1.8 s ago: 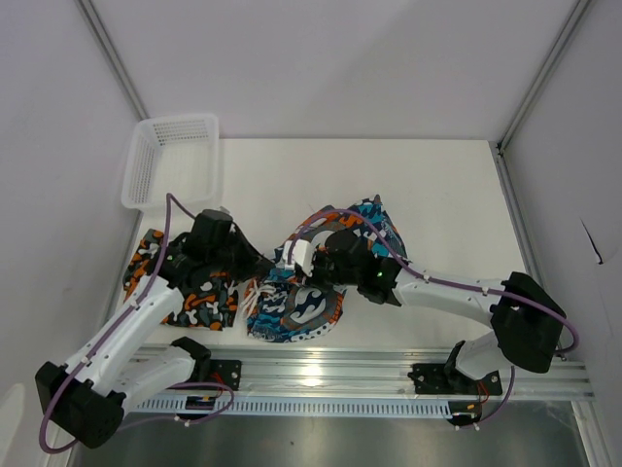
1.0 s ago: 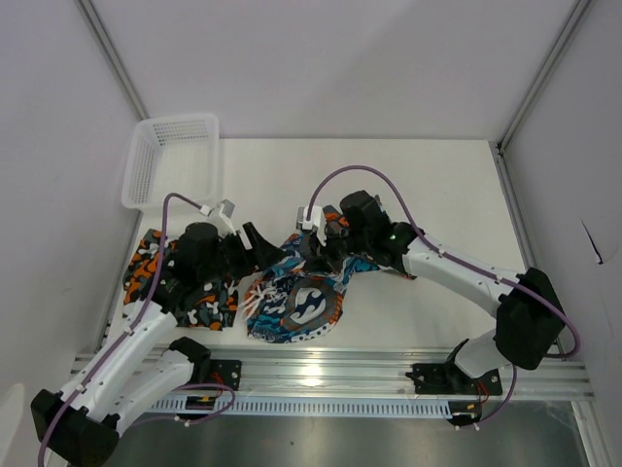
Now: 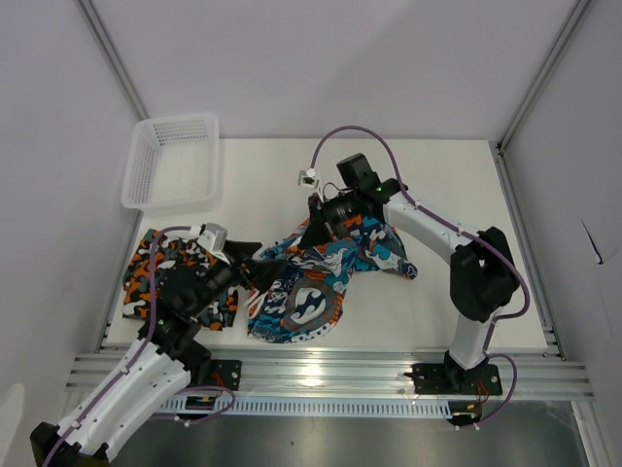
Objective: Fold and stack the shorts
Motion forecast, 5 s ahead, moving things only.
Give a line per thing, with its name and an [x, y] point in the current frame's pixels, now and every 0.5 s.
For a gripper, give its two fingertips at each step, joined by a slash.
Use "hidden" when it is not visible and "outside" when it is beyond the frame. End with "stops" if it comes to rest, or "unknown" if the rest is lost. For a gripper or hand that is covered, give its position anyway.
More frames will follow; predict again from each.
blue patchwork shorts: [321, 271] [321, 271] [322, 271] [322, 270] [322, 270] [320, 270] [316, 268] [310, 269] stops
robot's left gripper: [262, 244]/[286, 258] [262, 230]/[290, 245] [275, 226]/[300, 250] [281, 229]/[301, 252] [284, 227]/[301, 247] [297, 229]/[297, 229] [277, 211]/[277, 211] [261, 236]/[261, 236] [252, 238]/[252, 238] stops
robot's right gripper: [299, 248]/[299, 248] [302, 242]/[302, 242] [307, 234]/[307, 234] [308, 234]/[308, 234] [308, 235]/[308, 235] [307, 238]/[307, 238] [330, 229]/[342, 223] [373, 242]/[395, 245] [390, 264]/[404, 269] [386, 264]/[395, 268] [388, 264]/[397, 268]

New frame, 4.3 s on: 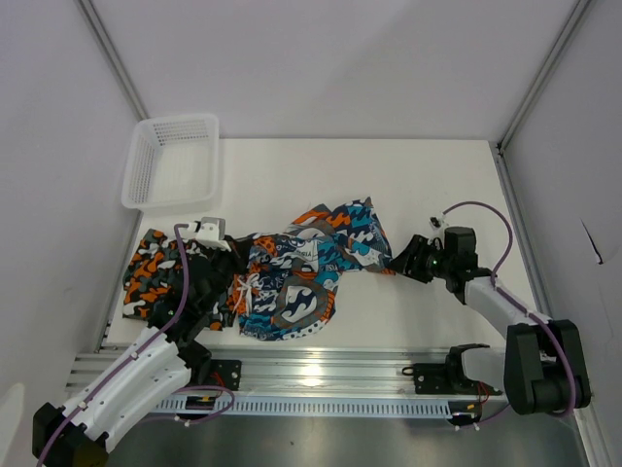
blue patchwork shorts: [306, 270] [306, 270] [306, 270] [305, 270] [305, 266] [308, 243] [311, 228] [311, 237] [336, 212] [322, 181] [327, 272]
robot's left gripper: [250, 238]/[250, 238] [249, 238]/[249, 238] [249, 238]/[249, 238] [249, 238]/[249, 238] [248, 237]/[248, 237] [235, 195]/[235, 195] [213, 175]/[213, 175] [195, 175]/[195, 175] [246, 124]/[246, 124] [183, 152]/[183, 152] [152, 138]/[152, 138]
robot's right gripper: [388, 265]/[397, 270] [387, 262]/[396, 266] [386, 257]/[393, 261] [383, 262]/[388, 265] [389, 250]/[389, 250] [440, 184]/[440, 184] [468, 171]/[468, 171] [473, 175]/[473, 175] [458, 121]/[458, 121] [476, 137]/[476, 137] [525, 193]/[525, 193]

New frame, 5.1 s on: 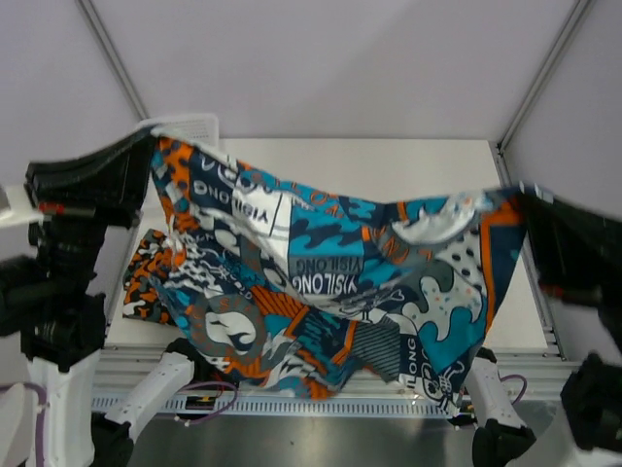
blue patchwork shorts: [328, 282] [336, 291] [343, 293] [346, 281] [349, 268] [349, 268] [351, 267] [355, 265] stops
robot's left gripper: [156, 123]/[156, 123] [270, 200]/[270, 200] [281, 186]/[281, 186] [289, 159]/[312, 154] [263, 167]/[290, 160] [251, 221]/[279, 214] [250, 241]/[278, 234] [252, 243]/[279, 236] [263, 240]/[288, 235] [273, 237]/[291, 228] [277, 239]/[284, 227]
robot's right gripper: [525, 170]/[525, 170] [438, 210]/[438, 210] [441, 205]/[441, 205] [450, 157]/[460, 177] [422, 188]/[432, 198] [330, 284]/[333, 283] [351, 315]/[352, 315] [380, 307]/[380, 307] [373, 307]/[382, 307] [344, 317]/[352, 315] [335, 326]/[342, 324]

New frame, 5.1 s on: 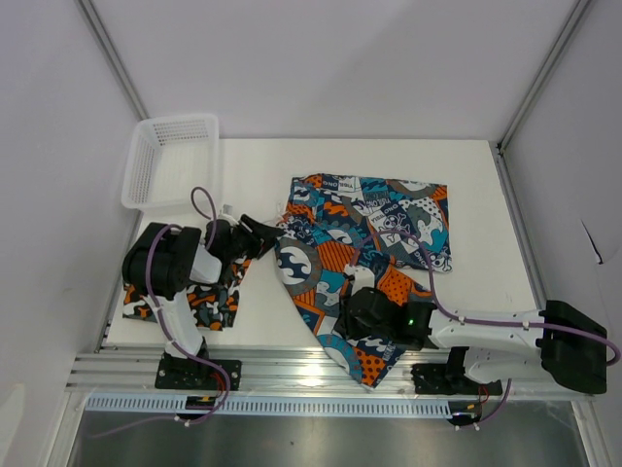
blue patchwork shorts: [358, 264] [347, 260] [342, 259] [341, 259] [342, 256] [346, 252] [349, 248] stops
orange camouflage shorts: [184, 281] [184, 281] [184, 281] [184, 281] [184, 281] [184, 281] [184, 281] [191, 280] [196, 278] stops
robot's left gripper: [277, 239]/[282, 230] [271, 224]/[272, 223] [260, 223]/[261, 222] [258, 224]/[259, 223] [256, 226]/[259, 225] [242, 235]/[268, 228] [245, 252]/[269, 241] [257, 251]/[272, 239] [247, 254]/[260, 243] [222, 246]/[238, 235] [246, 246]/[260, 234]
robot's right gripper: [335, 327]/[342, 325] [345, 337]/[352, 335] [337, 372]/[357, 355] [317, 383]/[335, 362] [334, 377]/[334, 377] [369, 347]/[369, 347] [375, 348]/[375, 348] [374, 351]/[374, 351] stops

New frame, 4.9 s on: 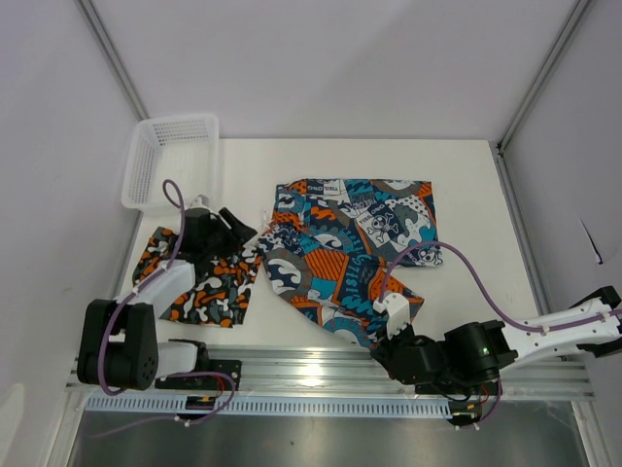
blue patchwork shorts: [349, 248] [350, 248] [351, 248] [354, 240] [357, 231] stops
robot's left gripper: [241, 244]/[255, 232] [259, 247]/[270, 237] [270, 236]/[270, 236] [259, 238]/[259, 238] [258, 218]/[258, 218] [258, 211]/[258, 211] [246, 225]/[268, 204] [254, 244]/[281, 232] [261, 255]/[283, 248] [269, 243]/[289, 236] [282, 241]/[284, 240]
robot's right gripper: [371, 352]/[371, 352] [371, 352]/[371, 352] [372, 352]/[372, 352] [379, 314]/[379, 314] [429, 226]/[429, 226] [419, 195]/[419, 195] [417, 183]/[417, 183] [417, 193]/[417, 193] stops

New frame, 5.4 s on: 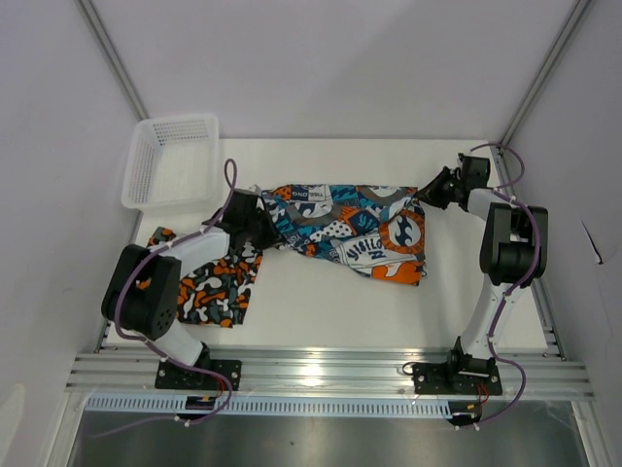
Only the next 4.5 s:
blue patchwork shorts: [354, 228] [349, 223] [345, 216] [341, 213] [336, 213] [329, 216] [324, 216] stops
robot's left gripper: [285, 241]/[285, 241] [271, 213]/[271, 213] [277, 185]/[277, 185] [267, 187]/[267, 187] [264, 213]/[264, 213] [252, 215]/[252, 215] [247, 201]/[247, 201] stops
robot's right gripper: [415, 196]/[415, 196] [414, 191]/[414, 191] [410, 175]/[410, 175] [409, 161]/[409, 161] [396, 168]/[396, 168] [393, 169]/[404, 176] [394, 181]/[400, 186] [379, 171]/[388, 174] [381, 178]/[388, 181] [370, 179]/[378, 181]

